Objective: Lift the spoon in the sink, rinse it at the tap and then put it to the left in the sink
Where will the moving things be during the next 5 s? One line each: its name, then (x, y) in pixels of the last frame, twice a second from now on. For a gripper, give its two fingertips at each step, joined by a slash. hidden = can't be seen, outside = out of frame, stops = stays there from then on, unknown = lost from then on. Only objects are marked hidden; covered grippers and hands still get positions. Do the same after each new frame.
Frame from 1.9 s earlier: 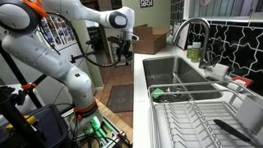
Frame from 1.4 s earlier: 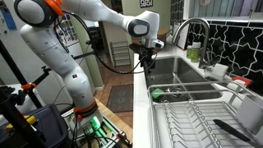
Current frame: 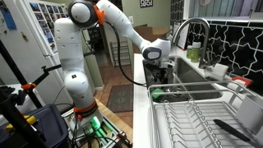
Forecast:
gripper: (162, 88)/(155, 82) (163, 89)/(156, 83) (164, 92)/(157, 87) (166, 94)/(159, 89) (171, 95)/(163, 90) (172, 96)/(164, 91) (170, 98)/(163, 93) (168, 98)/(164, 95) (167, 98)/(164, 96) (166, 97)/(166, 96) (164, 95)/(164, 95)

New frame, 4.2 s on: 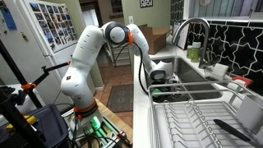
gripper: (166, 97)/(166, 97) (166, 97)/(166, 96) (162, 95)/(162, 94) (161, 92)/(160, 91) (160, 89)/(160, 89) (162, 90)/(159, 88) (165, 94)/(158, 90) (165, 96)/(159, 92) (165, 98)/(159, 94) (165, 98)/(160, 95) (164, 98)/(161, 95)

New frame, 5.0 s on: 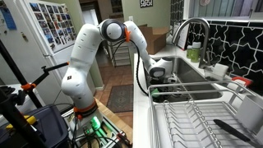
metal spoon: (167, 94) (167, 94) (167, 94) (167, 93) (165, 92) (163, 89) (162, 88) (164, 86) (165, 84) (165, 81) (164, 79)
gripper: (164, 98)/(161, 95) (164, 97)/(160, 95) (162, 97)/(161, 96) (161, 96)/(161, 96) (161, 93)/(161, 92) (160, 90)/(160, 89) (160, 89)/(160, 89) (164, 86)/(163, 86) (166, 86)/(165, 86) (168, 82)/(167, 82) (168, 81)/(167, 81)

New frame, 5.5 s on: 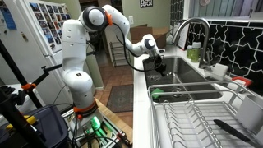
metal spoon: (164, 76) (165, 74) (167, 72) stops
gripper: (164, 76)/(164, 76) (166, 74)/(165, 74) (168, 71)/(168, 72) (170, 70)/(169, 70) stops

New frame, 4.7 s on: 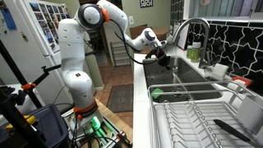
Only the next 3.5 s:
metal spoon: (169, 70) (167, 71) (165, 76) (165, 83) stops
gripper: (170, 69)/(169, 69) (168, 70)/(167, 70) (165, 73)/(165, 73) (164, 73)/(163, 73) (164, 72)/(163, 72) (166, 69)/(162, 69) (161, 62)/(156, 60) (155, 60)/(152, 57)

